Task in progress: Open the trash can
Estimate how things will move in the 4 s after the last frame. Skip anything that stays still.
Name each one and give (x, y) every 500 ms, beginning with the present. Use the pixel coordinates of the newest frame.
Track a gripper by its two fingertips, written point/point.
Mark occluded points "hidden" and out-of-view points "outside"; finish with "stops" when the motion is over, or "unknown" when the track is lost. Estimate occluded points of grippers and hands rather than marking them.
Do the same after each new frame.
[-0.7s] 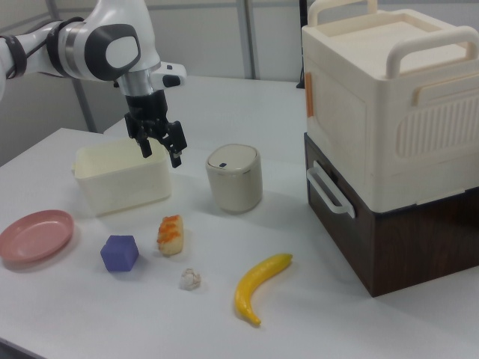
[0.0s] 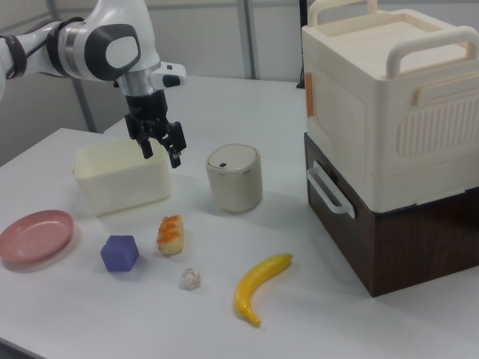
small cream trash can: (234, 178) (234, 178) (234, 178) (234, 178) (234, 178) (235, 174) (236, 170) stops
gripper: (177, 166)/(151, 158) (172, 167)/(157, 163) (187, 147)/(184, 146) (217, 146)/(215, 146) (225, 155)/(222, 154) (227, 161)/(223, 161) (228, 152)/(215, 150) (206, 147)/(177, 140) (197, 150)/(168, 143)

